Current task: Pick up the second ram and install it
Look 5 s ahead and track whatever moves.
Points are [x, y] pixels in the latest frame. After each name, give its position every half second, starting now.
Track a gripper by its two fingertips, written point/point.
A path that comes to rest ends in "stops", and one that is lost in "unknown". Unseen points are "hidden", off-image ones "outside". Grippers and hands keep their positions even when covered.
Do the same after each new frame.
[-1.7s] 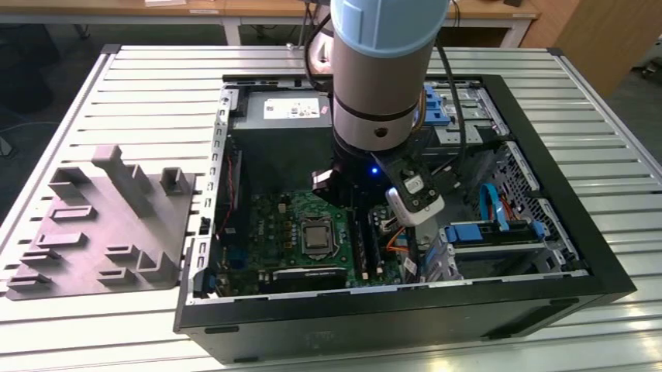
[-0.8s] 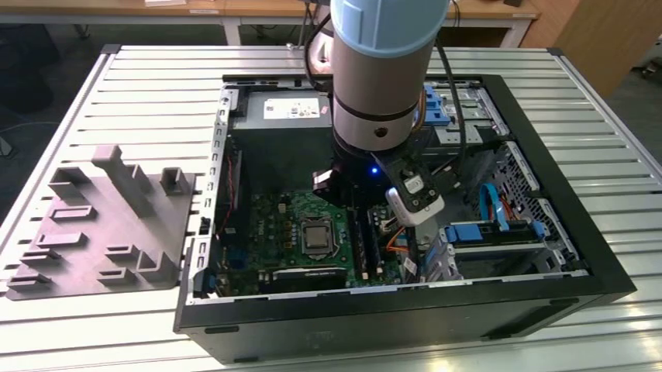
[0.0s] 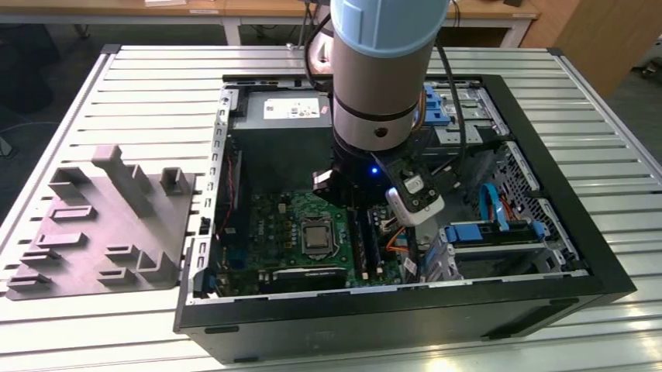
gripper: [363, 221]/[363, 221] [363, 221]/[363, 221] [363, 218]/[363, 218] [361, 211]/[361, 211] [360, 203]/[360, 203] stops

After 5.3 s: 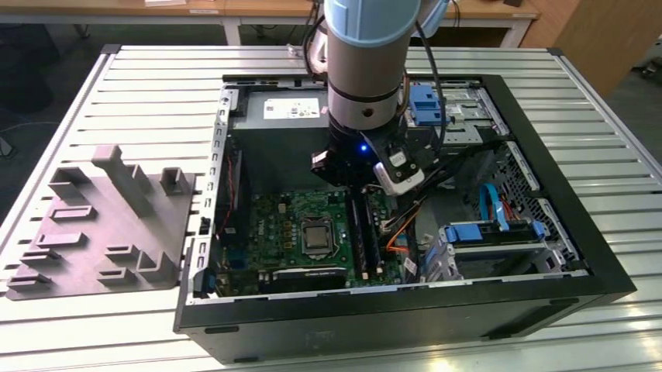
gripper: [357, 200]/[357, 200] [357, 201]/[356, 201] [357, 200]/[357, 200] [358, 194]/[357, 194] [358, 196]/[358, 196] [359, 204]/[359, 204] [361, 213]/[361, 213] [362, 222]/[362, 222] [363, 229]/[363, 229] [364, 234]/[364, 234] [365, 242]/[365, 242]

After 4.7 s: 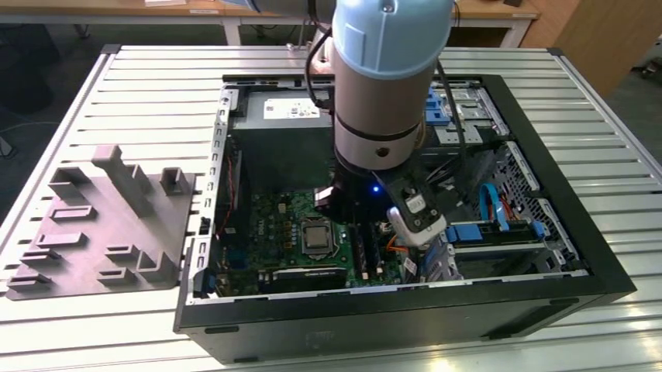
gripper: [365, 237]/[364, 237] [366, 245]/[366, 245] [366, 245]/[366, 245] [367, 249]/[366, 249] [367, 253]/[367, 253] stops

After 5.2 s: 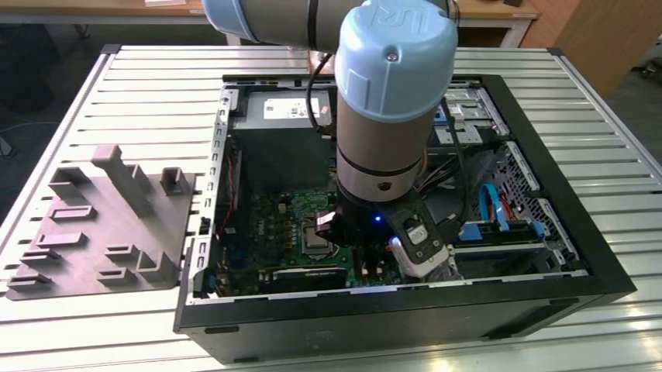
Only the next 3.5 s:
gripper: [366, 258]/[366, 258] [366, 258]/[366, 258] [367, 256]/[367, 256] [368, 250]/[368, 250] [369, 247]/[369, 247] [369, 246]/[369, 246] [368, 239]/[368, 239] [366, 229]/[366, 229]

